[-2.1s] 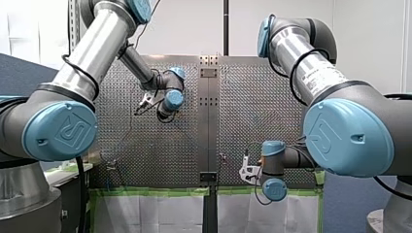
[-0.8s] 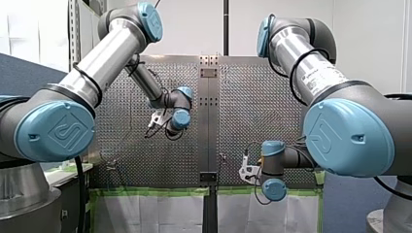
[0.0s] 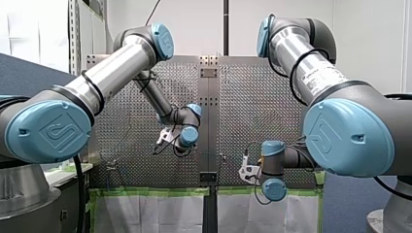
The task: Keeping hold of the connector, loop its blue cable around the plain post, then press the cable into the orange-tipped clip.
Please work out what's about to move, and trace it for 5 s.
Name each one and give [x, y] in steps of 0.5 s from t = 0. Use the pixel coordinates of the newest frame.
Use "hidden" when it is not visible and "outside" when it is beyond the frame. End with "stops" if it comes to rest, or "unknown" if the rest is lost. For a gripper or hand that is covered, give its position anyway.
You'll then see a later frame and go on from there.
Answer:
robot's left gripper: [182, 148] [187, 157] [190, 168] [198, 169] [198, 169] [196, 165] [194, 168] [198, 166] [195, 165] [198, 166] [203, 167]
robot's right gripper: [263, 166] [263, 166] [262, 167] [257, 166] [255, 171] [256, 171] [256, 172] [255, 172] [255, 171] [257, 170] [260, 169]

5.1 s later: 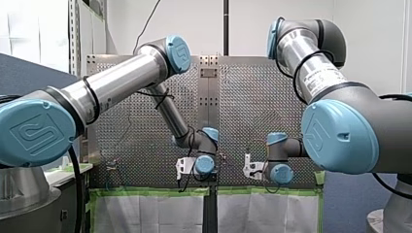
robot's left gripper: [204, 167] [206, 166] [208, 164] [208, 163] [208, 163] [206, 159] [204, 158] stops
robot's right gripper: [260, 169] [263, 166] [265, 166] [265, 165] [266, 164] [267, 162] [269, 159] [272, 155] [275, 151] stops

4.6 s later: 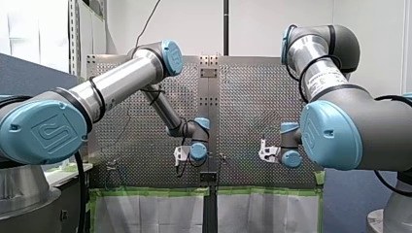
robot's left gripper: [200, 154] [204, 155] [206, 160] [212, 157] [212, 160] [215, 162] [219, 162] [219, 162] [218, 161] [217, 149] [213, 136]

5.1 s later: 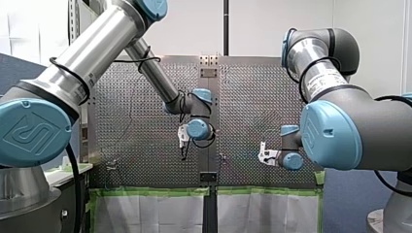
robot's left gripper: [211, 133] [202, 121] [198, 112] [192, 105] [186, 115] [179, 140] stops
robot's right gripper: [273, 156] [273, 156] [273, 156] [274, 150] [271, 138] [267, 133] stops

